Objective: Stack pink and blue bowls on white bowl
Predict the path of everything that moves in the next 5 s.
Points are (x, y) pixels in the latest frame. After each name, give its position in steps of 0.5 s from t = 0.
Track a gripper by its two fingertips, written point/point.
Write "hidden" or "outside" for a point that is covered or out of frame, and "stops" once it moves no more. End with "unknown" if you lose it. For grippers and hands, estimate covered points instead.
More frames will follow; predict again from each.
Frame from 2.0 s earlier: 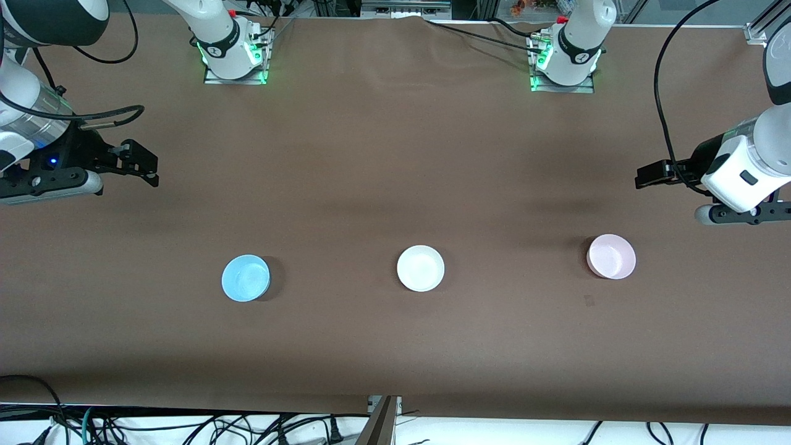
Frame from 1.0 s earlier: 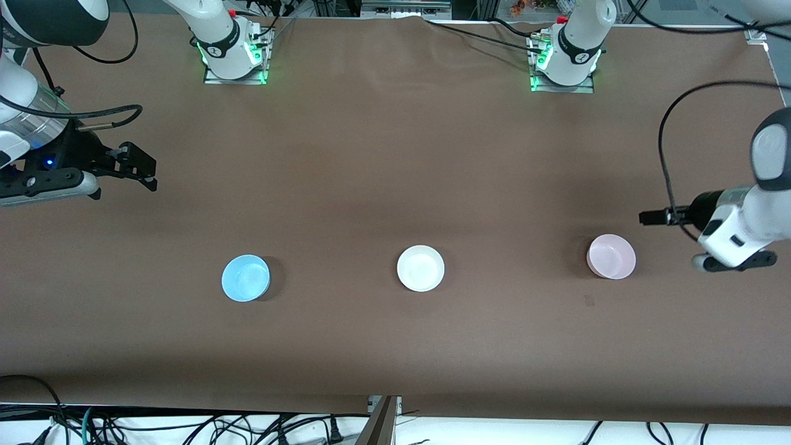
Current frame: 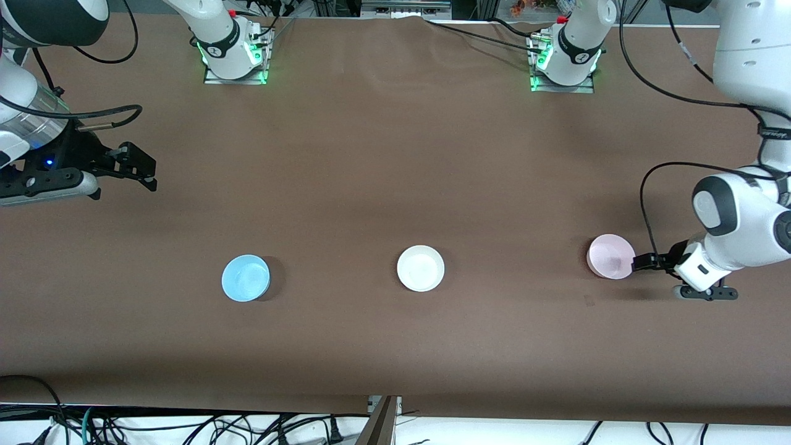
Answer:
pink bowl: (612, 256) (612, 256) (612, 256) (612, 256) (596, 256) (543, 260) (458, 249) (425, 259) (417, 262) stops
blue bowl: (246, 278) (246, 278) (246, 278) (246, 278) (246, 278) (246, 278) (245, 278) (243, 276) (251, 278) (278, 273) (293, 271)
robot's left gripper: (634, 268)/(665, 270) (625, 266)/(652, 268) (622, 258)/(645, 260) (629, 258)/(633, 259) (618, 256)/(619, 256) (561, 262)/(562, 262) (471, 247)/(472, 247) (441, 257)/(442, 257) stops
robot's right gripper: (101, 196)/(152, 188) (101, 196)/(152, 188) (99, 196)/(151, 189) (99, 201)/(150, 194) (133, 225)/(178, 219) (160, 270)/(199, 265) (196, 281)/(230, 276) (216, 278)/(226, 277) (224, 279)/(225, 279) (255, 274)/(256, 274) (268, 270)/(270, 270)

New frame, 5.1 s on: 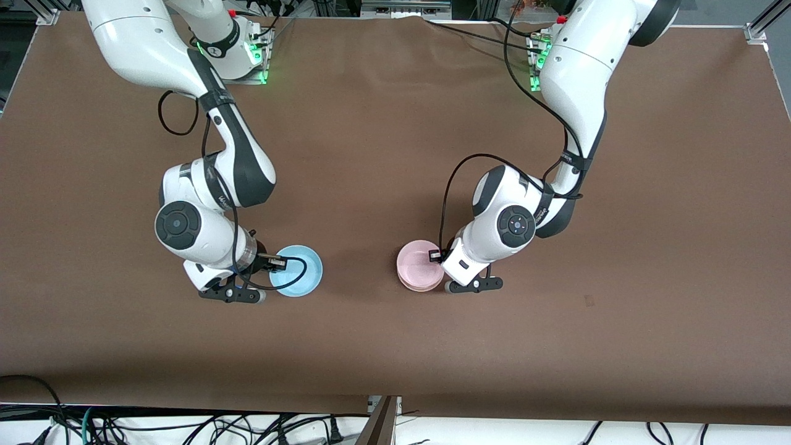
blue bowl: (295, 271) (309, 267) (344, 261) (390, 253) (417, 254) (420, 265) stops
robot's left gripper: (440, 261)/(441, 261) (435, 260)/(442, 259) (438, 269)/(468, 264) (521, 259)/(559, 257) (611, 216)/(656, 217) (649, 187)/(697, 189) (656, 176)/(703, 178) (652, 178)/(698, 180) stops
robot's right gripper: (272, 269)/(273, 269) (283, 265)/(284, 265) (317, 256)/(318, 257) (372, 244)/(373, 245) (405, 242)/(406, 243) (401, 254)/(402, 254) (398, 254)/(399, 255) (394, 253)/(406, 259) (353, 257)/(385, 272) (200, 237)/(245, 238) (114, 180)/(163, 175)

